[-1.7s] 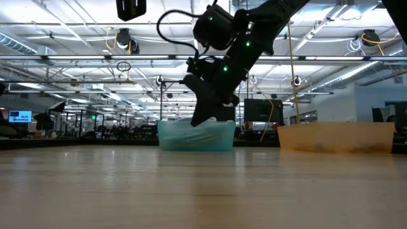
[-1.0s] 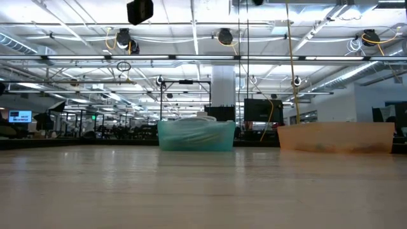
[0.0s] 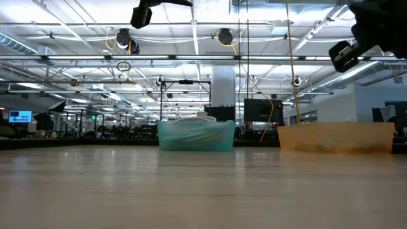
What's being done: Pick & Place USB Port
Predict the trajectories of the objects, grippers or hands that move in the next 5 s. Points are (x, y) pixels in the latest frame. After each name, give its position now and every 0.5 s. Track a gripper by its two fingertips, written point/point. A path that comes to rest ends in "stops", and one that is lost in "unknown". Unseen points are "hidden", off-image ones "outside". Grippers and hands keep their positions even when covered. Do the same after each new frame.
robot's left gripper: (193, 3)/outside outside outside (180, 4)/outside outside (110, 14)/(110, 14) (91, 22)/(91, 22) (94, 43)/(94, 43) (101, 48)/(101, 48) (101, 52)/(101, 52) (104, 64)/(104, 64)
robot's right gripper: (350, 14)/(350, 14) (347, 57)/(347, 57) (353, 51)/(353, 51) (350, 48)/(350, 48) (349, 36)/(349, 36) stops

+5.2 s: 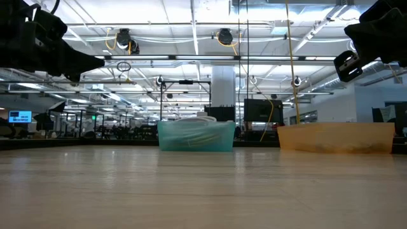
robot's right gripper: (348, 38)/(348, 38) (348, 38)/(348, 38) (348, 38)/(348, 38) (342, 41)/(342, 41) (334, 53)/(334, 53) (328, 58)/(328, 58) (327, 54)/(327, 54) stops

